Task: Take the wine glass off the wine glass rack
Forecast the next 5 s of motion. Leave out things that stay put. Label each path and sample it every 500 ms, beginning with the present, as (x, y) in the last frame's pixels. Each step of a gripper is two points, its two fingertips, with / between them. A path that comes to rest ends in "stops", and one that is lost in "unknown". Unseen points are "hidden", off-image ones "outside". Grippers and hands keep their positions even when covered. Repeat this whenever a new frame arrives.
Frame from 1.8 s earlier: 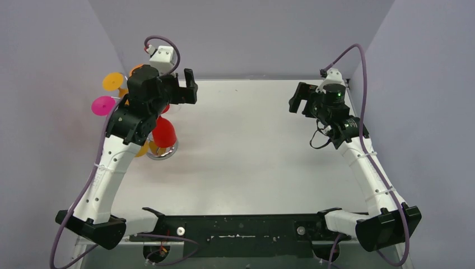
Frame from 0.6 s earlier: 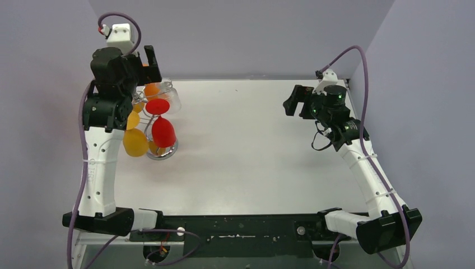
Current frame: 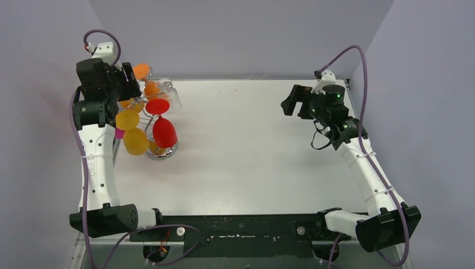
yellow wine glass: (134, 136) (134, 135) (135, 134) (138, 134) (145, 134) (149, 134) (153, 134) (155, 134) stops
red wine glass: (163, 126) (164, 126) (165, 126) (168, 124) (171, 121) (174, 119) (177, 117) stops
pink wine glass: (114, 120) (114, 120) (115, 120) (118, 122) (122, 126) (124, 127) (126, 127) (127, 128) (129, 127) (129, 129) (128, 132)
robot's left gripper: (121, 87)/(137, 84) (130, 88)/(135, 87) (131, 87)/(135, 87) (131, 89)/(136, 89) (136, 89)/(137, 89) (138, 88)/(139, 88) (141, 88)/(143, 88) (142, 87)/(144, 87) (144, 86)/(145, 86) (143, 87)/(145, 86) (129, 76)/(142, 75)
robot's right gripper: (283, 104)/(305, 105) (282, 105)/(304, 107) (282, 105)/(304, 107) (282, 105)/(304, 108) (282, 105)/(303, 108) (281, 106)/(302, 109) (281, 106)/(302, 110) (281, 106)/(302, 109) (281, 106)/(302, 109) (276, 108)/(296, 110) (262, 111)/(280, 110)

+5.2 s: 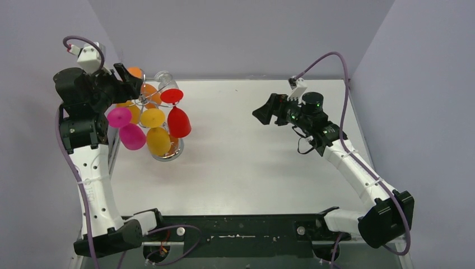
robot's left gripper: (124, 81)/(140, 79) (135, 115)/(151, 113) (140, 136)/(155, 131) (146, 141)/(160, 135) (148, 128)/(156, 122) (144, 125)/(151, 120) (141, 123)/(149, 118) (140, 119)/(149, 113) stops
robot's right gripper: (254, 112)/(271, 111) (248, 119)/(266, 117) (236, 128)/(253, 124) (226, 140)/(243, 135) (229, 137)/(247, 132) (230, 135)/(249, 131) (231, 134)/(250, 129) stops

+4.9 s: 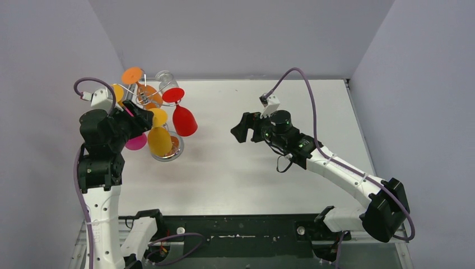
yellow wine glass: (159, 135) (159, 135) (160, 136) (162, 137) (160, 136) (160, 137) (156, 136) (149, 134) (143, 133) (145, 135) (147, 136)
robot's left gripper: (139, 117)/(151, 112) (137, 115)/(150, 110) (140, 115)/(151, 112) (139, 117)/(152, 113) (140, 117)/(153, 113) (142, 116)/(154, 113) (147, 116)/(152, 114) (151, 111)/(152, 110) (152, 111)/(153, 110) (150, 111)/(151, 111) (148, 112)/(149, 111)

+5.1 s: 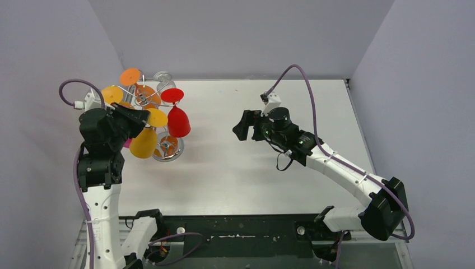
yellow wine glass: (147, 136) (143, 138) (142, 137) (147, 135) (140, 136) (140, 137) (143, 130) (151, 126) (155, 130) (169, 133) (184, 140)
robot's left gripper: (147, 112)/(147, 111) (141, 114)/(142, 113) (138, 113)/(139, 112) (140, 111)/(141, 110) (132, 113)/(133, 112) (130, 115)/(131, 114) (133, 107)/(133, 105) (144, 104)/(144, 103) (151, 109)/(151, 108) (169, 116)/(169, 115) (188, 127)/(188, 127)
robot's right gripper: (234, 129)/(254, 126) (234, 129)/(254, 126) (234, 128)/(254, 126) (234, 128)/(254, 126) (234, 128)/(255, 126) (234, 128)/(254, 126) (233, 127)/(253, 125) (231, 126)/(251, 124) (228, 125)/(246, 121) (217, 133)/(227, 129) (205, 153)/(209, 148)

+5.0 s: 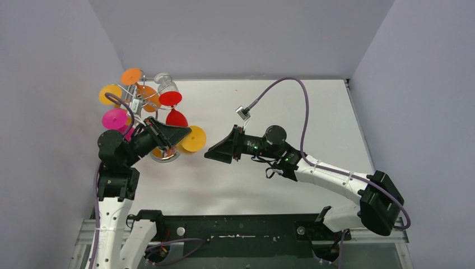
yellow wine glass: (186, 140) (207, 146) (213, 148) (216, 144) (224, 139) (225, 138) (222, 141) (228, 146) (235, 149) (237, 151) (239, 154)
robot's left gripper: (190, 127)/(190, 127) (212, 134)/(213, 134) (216, 134)/(217, 134) (217, 135)/(219, 136) (217, 146)/(223, 149) (223, 151)/(225, 152) (225, 155)/(226, 156) (232, 171)/(232, 172) (231, 177)/(231, 178) (229, 178)/(229, 179) (226, 179)/(226, 180)
robot's right gripper: (205, 153)/(209, 149) (215, 144)/(217, 143) (224, 140)/(224, 140) (224, 143)/(224, 142) (231, 140)/(232, 140) (231, 145)/(232, 144) (230, 146)/(231, 145) (257, 117)/(263, 114) (252, 122)/(255, 119) (240, 135)/(240, 132) (240, 141)/(240, 140)

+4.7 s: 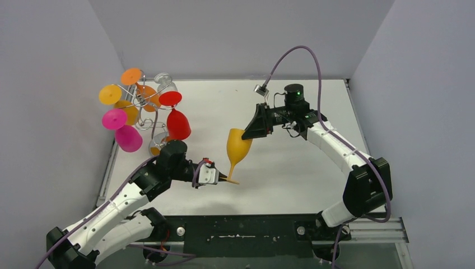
yellow wine glass: (237, 152) (240, 151) (242, 142) (261, 130) (264, 122) (261, 119) stops
robot's left gripper: (227, 178)/(227, 179) (225, 179)/(225, 180) (221, 166)/(222, 188) (210, 156)/(223, 174) (204, 156)/(221, 170) (193, 151)/(213, 161) (191, 150)/(211, 160) (186, 152)/(207, 158) (182, 146)/(205, 150) (175, 150)/(197, 152) (181, 118)/(206, 123)
robot's right gripper: (241, 137)/(241, 135) (240, 142)/(240, 141) (240, 135)/(240, 134) (260, 120)/(261, 119) (256, 114)/(257, 113) (251, 111)/(254, 111) (247, 106)/(254, 105) (232, 107)/(242, 105) (215, 106)/(222, 106) (193, 108)/(199, 109) (198, 115)/(205, 116)

